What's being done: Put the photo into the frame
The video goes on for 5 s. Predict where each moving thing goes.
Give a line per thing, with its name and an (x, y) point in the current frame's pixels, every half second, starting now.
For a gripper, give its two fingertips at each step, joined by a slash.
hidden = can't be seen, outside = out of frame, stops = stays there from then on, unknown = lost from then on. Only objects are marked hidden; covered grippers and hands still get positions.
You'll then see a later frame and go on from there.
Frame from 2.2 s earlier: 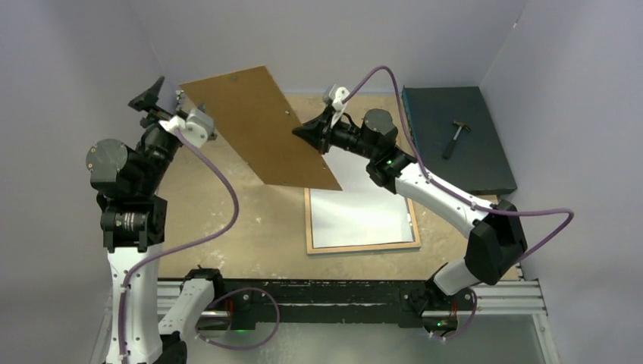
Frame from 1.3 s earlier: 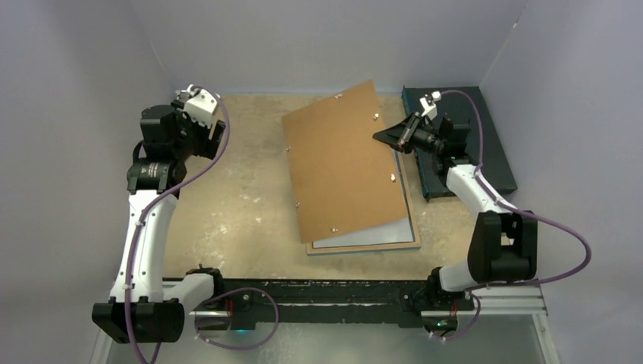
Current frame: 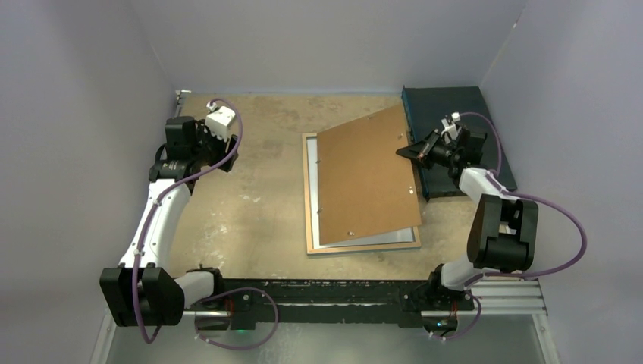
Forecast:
brown backing board: (365, 177) (359, 181) (352, 183) (331, 188) (309, 195) (312, 197) stops
wooden picture frame: (359, 189) (359, 189) (353, 189) (332, 194) (310, 198) (312, 197) stops
white photo sheet: (359, 189) (359, 189) (353, 189) (332, 194) (310, 199) hidden hidden hidden hidden hidden hidden
robot's left gripper: (220, 146)/(237, 154) (220, 146)/(237, 154) (220, 146)/(236, 154) (221, 152)/(237, 160) (228, 176)/(242, 182) (229, 177)/(242, 183) (228, 176)/(242, 183) (228, 177)/(241, 183) (227, 175)/(241, 181) (228, 174)/(241, 180) (230, 170)/(243, 176)
robot's right gripper: (397, 151)/(397, 151) (389, 155)/(389, 155) (382, 156)/(382, 156) (357, 170)/(357, 170) (341, 170)/(343, 172) (335, 172)/(355, 179) (340, 173)/(364, 176) (352, 180)/(352, 180) (353, 186)/(353, 186) (350, 182)/(350, 182) (344, 143)/(344, 143)

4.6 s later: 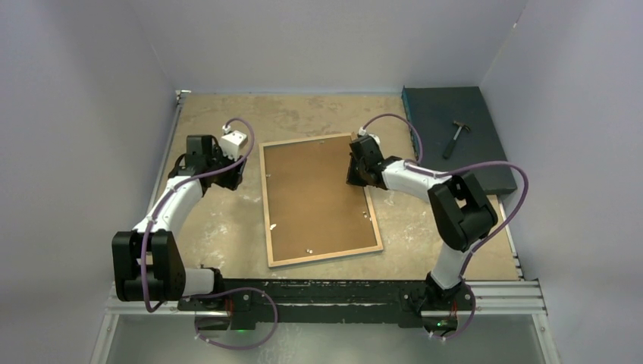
robot's left gripper: (228, 173)/(241, 179) (230, 171)/(243, 177) (232, 175)/(245, 180) (238, 179)/(251, 185) (239, 180)/(251, 186) (239, 180)/(251, 186) (239, 180)/(251, 186) (238, 179)/(251, 186) (238, 179)/(251, 185) (238, 177)/(251, 183) (246, 186)/(258, 192)
robot's right gripper: (350, 179)/(350, 179) (345, 146)/(345, 146) (350, 149)/(350, 149) (350, 148)/(350, 148) (354, 151)/(354, 151) (355, 143)/(355, 143) (351, 149)/(351, 149) (348, 144)/(348, 144) (349, 150)/(349, 150) (360, 161)/(360, 161) (311, 188)/(317, 187)

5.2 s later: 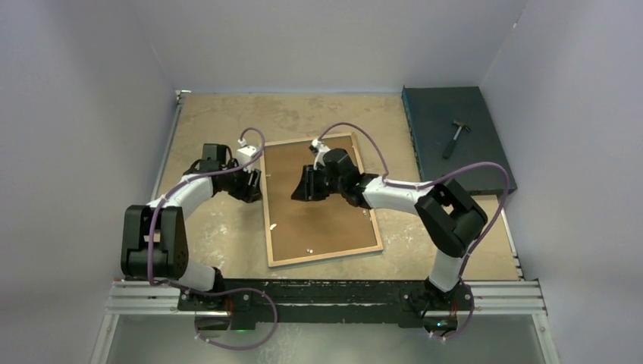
robot's left gripper: (251, 191)/(262, 196) (258, 196)/(266, 200) (263, 195)/(267, 198) (263, 195)/(266, 197) (263, 194)/(265, 196) (265, 191)/(267, 192) (256, 178)/(258, 179) (262, 181)/(264, 182) (261, 181)/(264, 182) (257, 180)/(262, 183) (265, 192)/(269, 195)
robot's right gripper: (292, 197)/(298, 196) (281, 229)/(285, 227) (275, 234)/(278, 232) (271, 230)/(273, 229) (268, 228)/(272, 226) (266, 225)/(271, 224) (281, 170)/(289, 170) (273, 174)/(281, 174) (263, 174)/(270, 175) (281, 191)/(288, 189) (308, 234)/(314, 230)

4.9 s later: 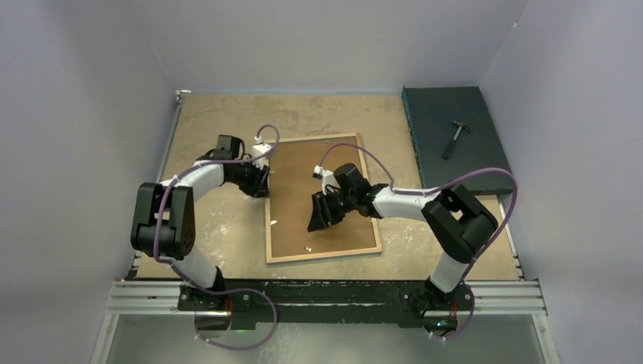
robot's left gripper: (265, 191)/(269, 194) (265, 192)/(269, 195) (266, 191)/(269, 193) (266, 191)/(269, 192) (266, 191)/(268, 192) (266, 190)/(268, 191) (265, 186)/(267, 188) (257, 199)/(259, 201) (262, 208)/(264, 211) (276, 224)/(278, 228) (253, 153)/(259, 160)
robot's right gripper: (308, 229)/(315, 226) (303, 243)/(308, 239) (304, 250)/(307, 247) (300, 253)/(303, 250) (300, 254)/(302, 251) (302, 256)/(305, 252) (299, 244)/(307, 235) (349, 157)/(370, 162) (340, 152)/(362, 159) (303, 134)/(324, 137) (333, 139)/(358, 145)

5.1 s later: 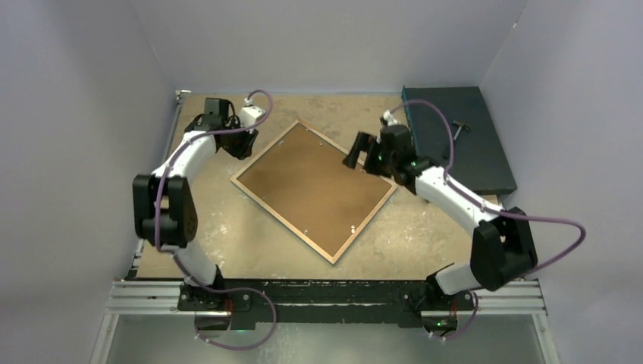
robot's left gripper: (245, 150)/(251, 154) (239, 155)/(244, 157) (241, 176)/(244, 178) (238, 206)/(241, 210) (240, 184)/(247, 188) (246, 186)/(249, 187) stops
robot's right gripper: (344, 163)/(368, 170) (353, 206)/(375, 216) (355, 188)/(378, 197) (358, 173)/(382, 181) (329, 147)/(349, 156) (263, 166)/(281, 168) (253, 178)/(266, 180) (249, 182)/(260, 183) (247, 182)/(257, 183) (248, 183)/(257, 185) (253, 178)/(262, 180)

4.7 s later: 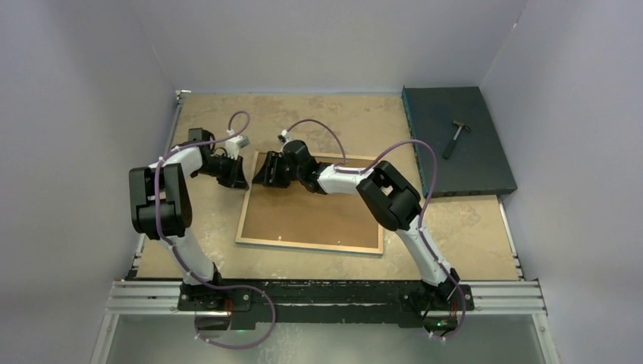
brown backing board: (313, 200) (313, 200) (313, 200) (313, 200) (313, 200) (313, 200) (313, 200) (312, 196) (307, 192) (304, 199) (300, 200)
wooden picture frame: (313, 200) (313, 200) (313, 200) (313, 200) (313, 200) (313, 200) (313, 200) (312, 196) (307, 192) (304, 199) (300, 200)
robot's left gripper: (248, 187)/(249, 188) (248, 187)/(249, 188) (248, 187)/(249, 188) (248, 187)/(249, 188) (248, 187)/(249, 188) (242, 192)/(243, 192) (241, 205)/(242, 206) (242, 208)/(242, 209) (252, 223)/(253, 224) (267, 169)/(269, 175) (240, 164)/(242, 166)
robot's right gripper: (254, 181)/(264, 183) (251, 177)/(260, 179) (248, 177)/(257, 179) (245, 179)/(253, 180) (245, 179)/(253, 180) (246, 166)/(264, 166) (363, 165)/(386, 175) (361, 174)/(383, 184) (336, 135)/(358, 142) (320, 140)/(341, 145) (321, 126)/(323, 127)

